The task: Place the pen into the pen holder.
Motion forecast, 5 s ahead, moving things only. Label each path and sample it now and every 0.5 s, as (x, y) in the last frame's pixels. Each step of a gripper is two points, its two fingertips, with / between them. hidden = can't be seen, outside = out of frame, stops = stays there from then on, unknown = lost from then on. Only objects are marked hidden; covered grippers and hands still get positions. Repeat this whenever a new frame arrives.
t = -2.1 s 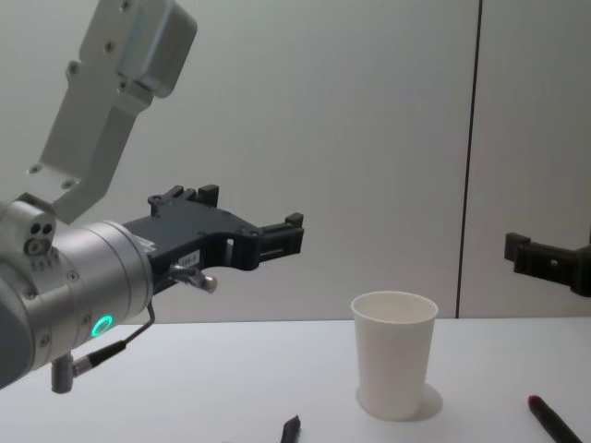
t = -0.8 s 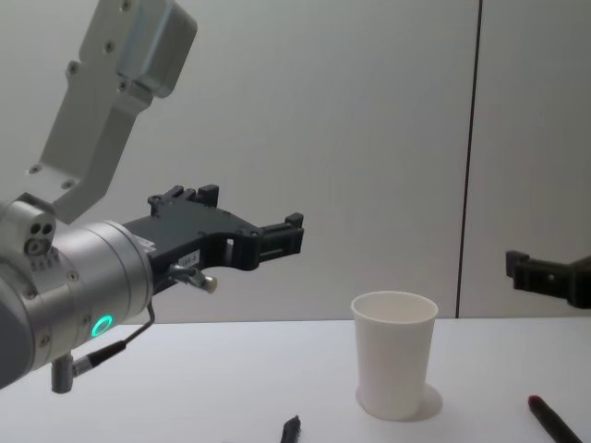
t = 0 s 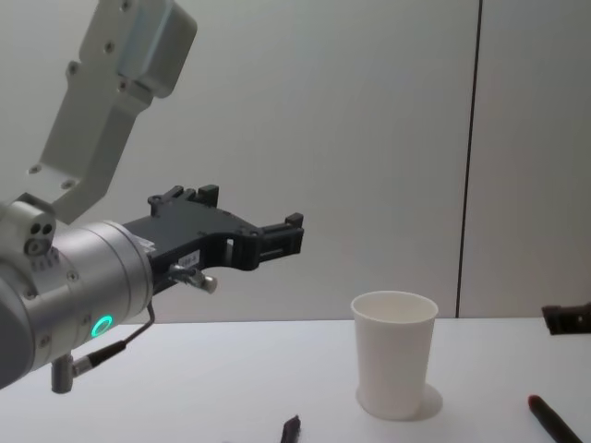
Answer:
black marker with red ends: (558, 425) (558, 425) (558, 425) (558, 425) (558, 425) (558, 425) (558, 425) (559, 426) (561, 427) (561, 417) (561, 375)
right gripper: (548, 315)/(589, 304) (541, 353)/(589, 346) (533, 366)/(589, 360) (526, 379)/(589, 375) (520, 388)/(589, 385) (516, 394)/(589, 392) (515, 399)/(583, 397) (521, 401)/(564, 399) (526, 401)/(544, 398) (522, 383)/(540, 380) (520, 332)/(537, 328)

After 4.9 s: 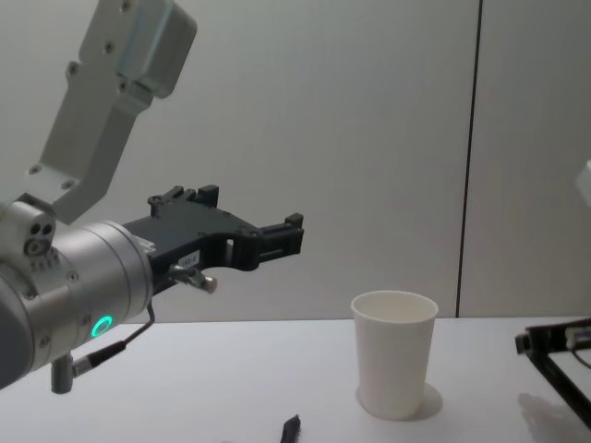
black marker with red ends: (561, 385) (558, 333) (548, 280) (512, 220) (465, 195) (428, 206) (409, 223) (401, 260) (394, 302) (381, 320) (380, 333)
right gripper: (521, 344)/(537, 341) (517, 283)/(535, 279) (509, 221)/(528, 217) (483, 159)/(503, 155) (440, 133)/(461, 128) (406, 145)/(426, 140) (389, 162)/(408, 158) (380, 172)/(402, 168) (373, 180)/(399, 175) (359, 187)/(405, 178) (352, 185)/(420, 171)

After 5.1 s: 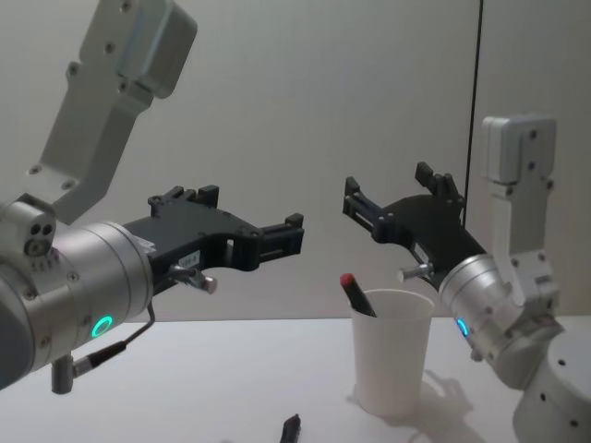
left gripper: (211, 190)/(296, 219) (211, 190)/(296, 219) (211, 190)/(296, 219) (211, 190)/(296, 219) (211, 190)/(296, 219) (211, 190)/(296, 219) (209, 196)/(295, 225) (203, 225)/(288, 251) (196, 278)/(283, 296) (206, 336)/(291, 350) (216, 371)/(300, 386)
right gripper: (351, 184)/(423, 169) (366, 186)/(435, 173) (420, 201)/(490, 183) (486, 228)/(553, 206) (546, 262)/(589, 242) (582, 294)/(589, 277) outside outside outside outside outside

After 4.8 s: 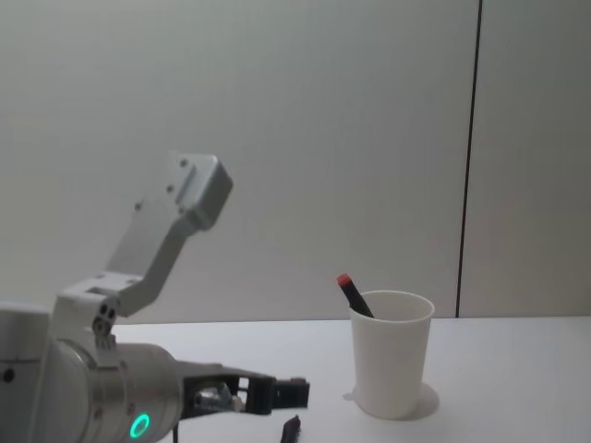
black and silver ballpoint pen: (290, 432) (290, 432) (290, 432) (290, 432) (291, 432) (302, 434) (298, 433) (272, 410) (257, 353) (289, 299) (338, 275)
left gripper: (216, 371)/(300, 386) outside outside outside outside outside outside (237, 399)/(252, 407) (237, 356)/(252, 365) (265, 305)/(280, 315) (308, 284)/(323, 295)

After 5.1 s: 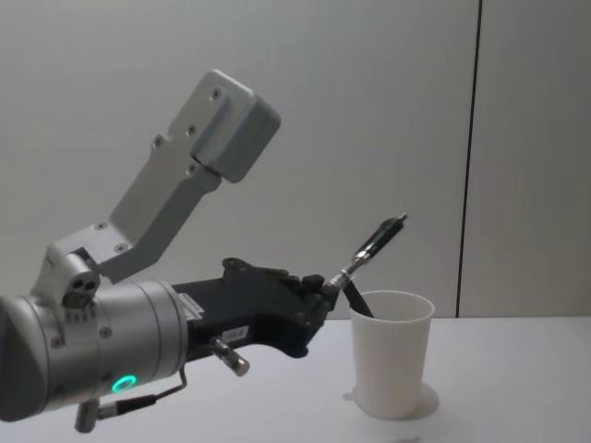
black and silver ballpoint pen: (348, 271) (404, 276) (445, 290) (459, 304) (455, 311) stops
left gripper: (317, 281)/(331, 293) (368, 287)/(383, 300) (408, 299)/(423, 312) (424, 309)/(437, 323) (422, 315)/(435, 328) stops
right gripper: outside outside outside outside outside outside outside outside (576, 324)/(589, 367) (553, 307)/(578, 350) (518, 283)/(556, 328)

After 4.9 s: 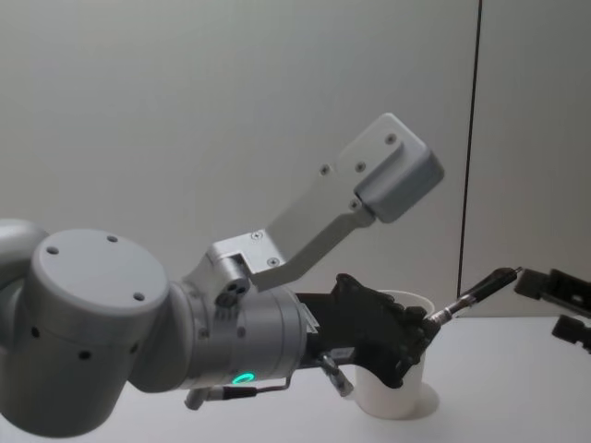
black and silver ballpoint pen: (451, 311) (451, 311) (451, 311) (451, 311) (451, 311) (451, 311) (452, 310) (456, 303) (468, 279) (486, 227) (485, 185)
left gripper: (419, 314)/(433, 328) (419, 314)/(433, 328) (419, 314)/(433, 328) (419, 314)/(433, 328) (419, 314)/(433, 328) (419, 314)/(433, 328) (419, 313)/(434, 328) (413, 304)/(445, 339) (402, 293)/(459, 353) (398, 289)/(463, 358) (398, 289)/(463, 358)
right gripper: (522, 283)/(560, 328) (504, 280)/(539, 330) (486, 276)/(519, 333) (470, 274)/(501, 336) (467, 270)/(495, 332) (474, 273)/(489, 311) (484, 274)/(492, 293) (491, 267)/(497, 280) (502, 238)/(508, 250) (518, 180)/(525, 190) (511, 135)/(518, 142)

